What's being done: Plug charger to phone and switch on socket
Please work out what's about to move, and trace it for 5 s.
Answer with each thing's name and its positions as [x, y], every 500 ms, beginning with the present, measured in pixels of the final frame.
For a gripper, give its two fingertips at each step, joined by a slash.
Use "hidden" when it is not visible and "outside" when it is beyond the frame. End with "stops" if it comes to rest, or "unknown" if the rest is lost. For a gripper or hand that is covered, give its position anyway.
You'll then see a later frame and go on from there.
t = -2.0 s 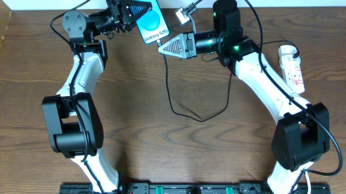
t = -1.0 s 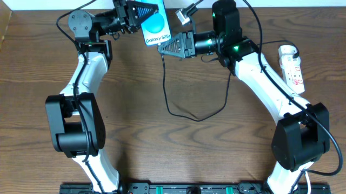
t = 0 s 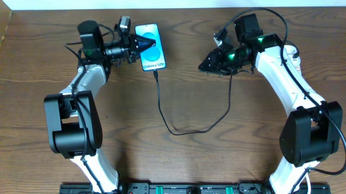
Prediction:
blue-screen Galaxy smartphone: [150, 47] [168, 76] [166, 86] [166, 90] [165, 91] [163, 90] stops
black charging cable: [217, 91] [230, 104] [229, 108] stops
robot's left gripper: [154, 42]/[154, 41] [172, 72]/[172, 72] [169, 82]/[170, 82] [169, 87]/[169, 87] [167, 91]/[171, 89] [162, 90]/[172, 85] [152, 88]/[166, 83] [133, 93]/[150, 86] [109, 66]/[131, 52] [105, 64]/[129, 52] [105, 64]/[129, 52]
robot's right gripper: [200, 68]/[206, 70] [202, 69]/[207, 71] [203, 72]/[208, 73] [202, 74]/[208, 75] [202, 74]/[209, 75] [202, 74]/[210, 75] [203, 75]/[211, 76] [204, 76]/[212, 76] [205, 76]/[213, 76] [206, 76]/[213, 77] [221, 77]/[226, 78]

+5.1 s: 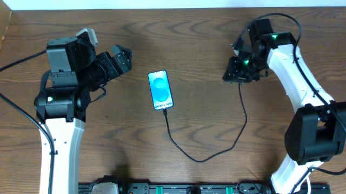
robot's right gripper: [225, 79]/[230, 80] [245, 72]/[252, 74] [282, 53]/[290, 57] [322, 52]/[322, 52] [312, 60]/[312, 60] [305, 65]/[305, 65] [304, 63]/[304, 63] [300, 65]/[300, 65] stops

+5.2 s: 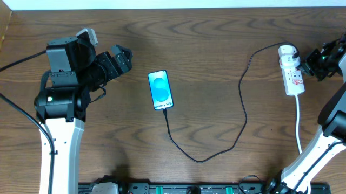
robot's right gripper: [297, 67]/[297, 67] [297, 68]/[297, 68] [315, 57]/[315, 57] [274, 44]/[278, 45] [230, 63]/[260, 56] [231, 63]/[261, 56] [231, 63]/[261, 56] [231, 63]/[261, 56] [237, 61]/[268, 54] [272, 76]/[309, 76] [269, 100]/[303, 100]

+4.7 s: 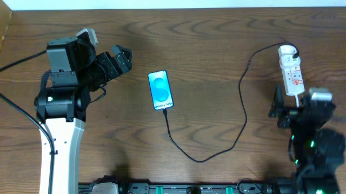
robot's left gripper: [105, 64]/[129, 52] [105, 64]/[129, 52] [105, 64]/[129, 52] [105, 64]/[129, 52] [101, 69]/[127, 60] [101, 85]/[131, 87] [107, 103]/[136, 108] [105, 108]/[133, 111] stops
robot's right gripper: [276, 89]/[313, 90] [261, 105]/[293, 104] [256, 109]/[286, 107] stops

